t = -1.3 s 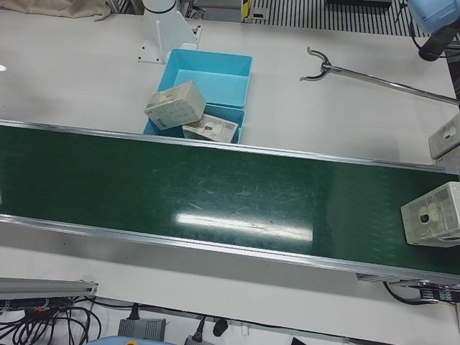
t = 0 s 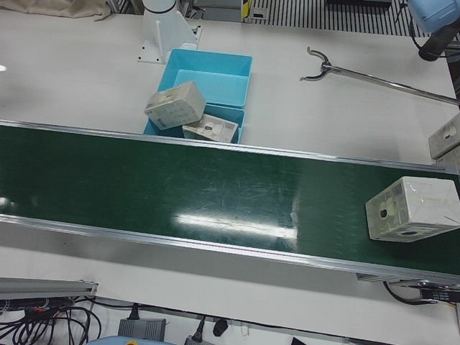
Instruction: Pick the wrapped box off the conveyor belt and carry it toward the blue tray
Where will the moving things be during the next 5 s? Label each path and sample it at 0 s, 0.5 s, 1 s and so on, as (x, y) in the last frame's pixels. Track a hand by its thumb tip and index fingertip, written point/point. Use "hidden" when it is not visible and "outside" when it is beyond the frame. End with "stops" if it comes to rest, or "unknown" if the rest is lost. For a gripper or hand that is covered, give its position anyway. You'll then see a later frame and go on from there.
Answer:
plastic-wrapped white box: (415, 209) (399, 207) (382, 206) (366, 204) (350, 202) (335, 200) (319, 198) (304, 196) (289, 195) (274, 193) (257, 190)

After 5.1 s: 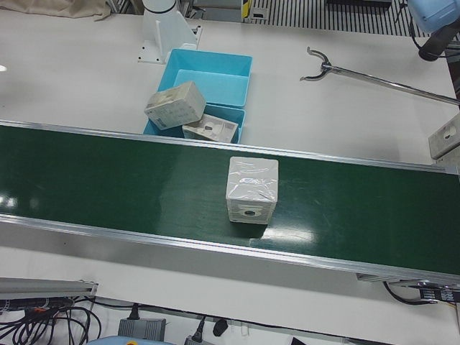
plastic-wrapped white box: (252, 190) (236, 188) (221, 187) (205, 185) (191, 184) (177, 182) (163, 180) (150, 178) (136, 177) (123, 175) (109, 173)

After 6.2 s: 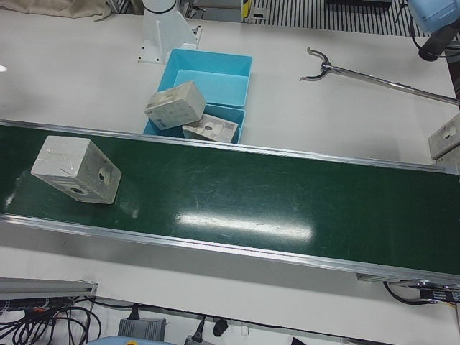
plastic-wrapped white box: (77, 170) (63, 168) (50, 166) (38, 165) (28, 164) (20, 163) (15, 163) (10, 162) (7, 165) (5, 166) (3, 165)

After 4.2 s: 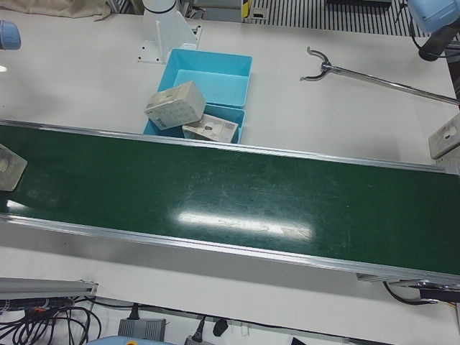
plastic-wrapped white box: (6, 166) (4, 166) (3, 155) (3, 130) (43, 92) (85, 54) (116, 27) (130, 22) (144, 17) (159, 34) (178, 56)
plastic-wrapped white box: (451, 159) hidden hidden hidden hidden hidden (439, 218) (431, 216) (422, 214) (408, 212) (392, 210)
five-fingered robot hand: outside outside outside outside outside outside (126, 10)/(124, 32) (136, 6)/(142, 28) (147, 2)/(160, 24) (143, 1)/(168, 34) (121, 2)/(145, 44)

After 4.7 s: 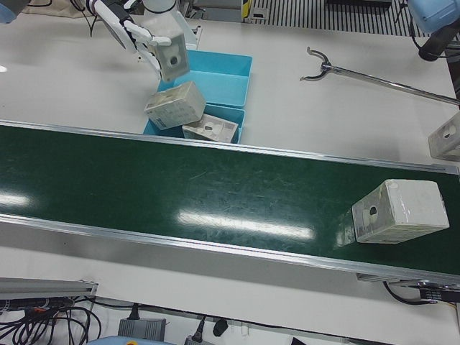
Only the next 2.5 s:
plastic-wrapped white box: (167, 47) (188, 64) (210, 81) (219, 88) stops
plastic-wrapped white box: (400, 211) (385, 210) (370, 208) (354, 206) (337, 204) (323, 203)
five-fingered robot hand: (139, 1)/(170, 42) (105, 4)/(122, 45) (70, 7)/(74, 49) outside outside outside

